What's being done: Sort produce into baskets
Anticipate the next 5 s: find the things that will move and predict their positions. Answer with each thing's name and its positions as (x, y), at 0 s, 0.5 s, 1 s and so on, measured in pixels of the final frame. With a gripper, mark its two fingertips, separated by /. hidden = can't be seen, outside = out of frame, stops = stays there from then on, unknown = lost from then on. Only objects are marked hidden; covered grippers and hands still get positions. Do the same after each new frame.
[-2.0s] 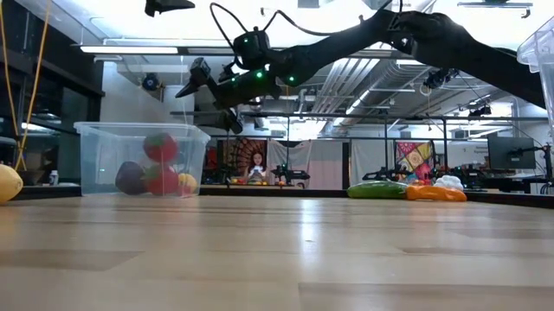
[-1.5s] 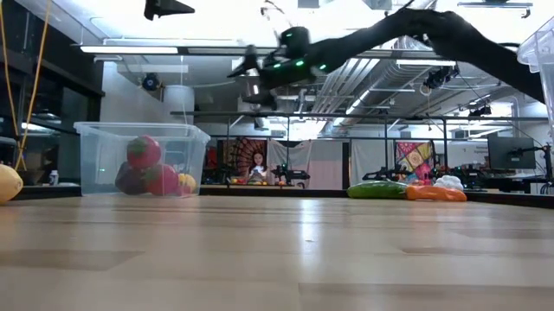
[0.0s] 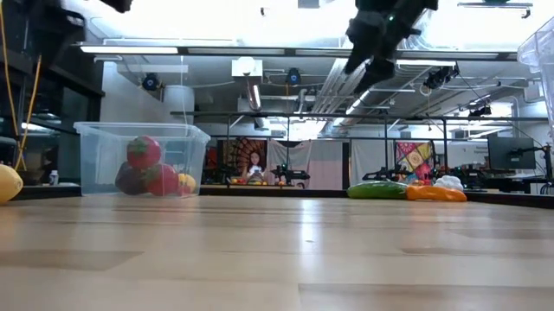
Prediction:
red apple: hidden hidden hidden hidden hidden hidden (152, 28) (158, 84) (165, 140) (167, 164) (166, 166)
robot's left gripper: (50, 66)/(32, 20) outside outside outside outside outside (160, 47)/(171, 51) (144, 74)/(162, 82) (155, 82)/(175, 86) (151, 88)/(175, 85) (18, 93)/(3, 58)
robot's right gripper: (345, 75)/(356, 93) (341, 2)/(347, 39) outside/(343, 25) outside/(344, 20) outside/(344, 21) outside/(354, 31) (339, 5)/(356, 38) (334, 2)/(354, 36) (333, 2)/(354, 36) (334, 2)/(354, 36) (339, 9)/(360, 41)

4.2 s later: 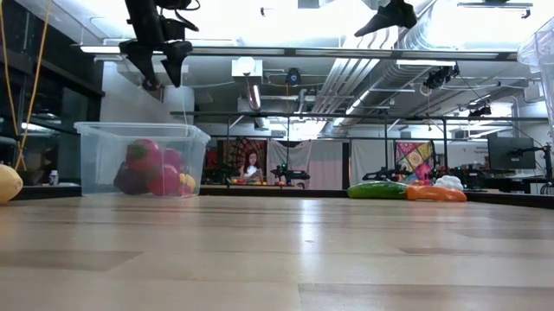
dark red apple: hidden hidden hidden hidden hidden hidden hidden hidden (172, 41) (158, 86) (160, 111)
robot's left gripper: (155, 83)/(177, 86) (151, 81)/(167, 67) outside outside outside outside outside outside (146, 13)/outside (153, 92)/(174, 88) (154, 115)/(177, 114)
robot's right gripper: (333, 2)/(354, 36) (337, 6)/(357, 39) (340, 9)/(360, 41) (340, 10)/(360, 41) (340, 10)/(360, 42) (342, 12)/(361, 42) (344, 13)/(363, 43) (346, 16)/(365, 45) (344, 17)/(368, 47) (344, 26)/(372, 50) (347, 32)/(372, 50)

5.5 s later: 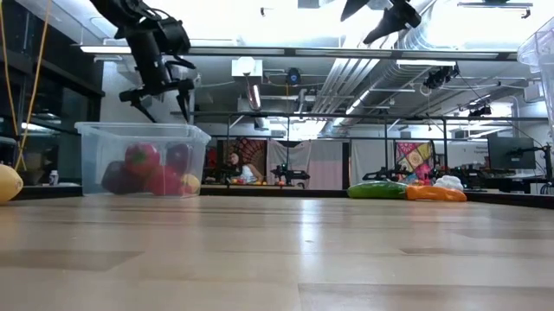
yellow corn cob: hidden hidden hidden hidden hidden hidden hidden (165, 104) (328, 32) hidden hidden
robot's left gripper: (161, 125)/(188, 121) (186, 85)/(205, 70) (200, 52)/(212, 18) (42, 109)/(14, 68) outside outside outside (173, 106)/(160, 111) (331, 21)/(337, 11) outside outside
robot's right gripper: (340, 25)/(363, 43) outside/(345, 23) (309, 71)/(337, 92) (291, 83)/(315, 107) (298, 90)/(322, 112) (298, 91)/(323, 112) (317, 49)/(337, 75) outside/(385, 15) outside/(405, 9) outside/(405, 19) outside/(410, 27)

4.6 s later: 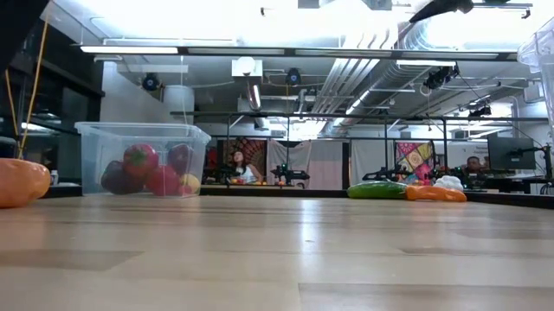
robot's left gripper: outside outside outside outside outside (415, 47)/(436, 6) (224, 133)/(229, 118) (50, 161)/(60, 148) (13, 153)/(26, 160) (7, 161)/(26, 172) outside/(14, 187)
robot's right gripper: outside/(408, 22) outside/(410, 28) (386, 2)/(408, 29) (386, 1)/(409, 29) (386, 2)/(408, 29) (390, 6)/(413, 33) (399, 20)/(424, 43) (393, 28)/(419, 49) (387, 38)/(413, 56) (383, 44)/(409, 61) (382, 43)/(409, 61)

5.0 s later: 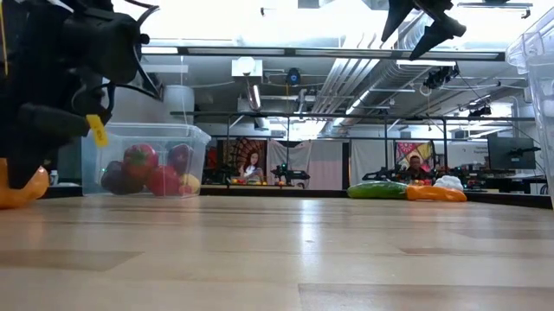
robot's left gripper: outside/(14, 187) outside/(20, 208) (228, 62)/(243, 26) outside outside outside outside outside (320, 81)/(325, 57) (252, 114)/(262, 74) (248, 107)/(258, 67)
robot's right gripper: (382, 43)/(409, 61) (383, 43)/(409, 61) (378, 10)/(398, 38) outside/(409, 20) outside/(409, 20) outside/(409, 20) outside/(409, 20) outside/(409, 20) outside/(411, 24) (388, 36)/(415, 57) (377, 62)/(403, 77)

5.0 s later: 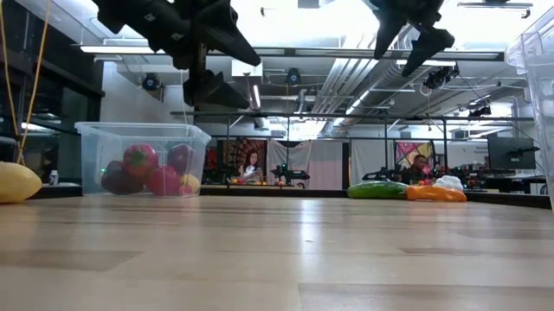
red strawberry: (140, 161) (140, 161) (140, 161) (140, 161) (141, 160) (142, 159) (133, 170) (126, 178) stops
robot's left gripper: (248, 107)/(258, 67) (237, 107)/(237, 54) (213, 131)/(221, 87) (184, 152)/(194, 119) (198, 154)/(217, 133) (225, 142)/(247, 115) (243, 111)/(253, 81) (254, 102)/(261, 66) (267, 55)/(268, 18) stops
robot's right gripper: (377, 62)/(403, 77) (389, 67)/(417, 79) (389, 68)/(419, 79) (397, 78)/(434, 84) (370, 115)/(403, 118) (358, 130)/(382, 133) (377, 152)/(418, 157) (361, 140)/(402, 150) (400, 163)/(432, 169) (429, 168)/(430, 168) (437, 180)/(437, 180)

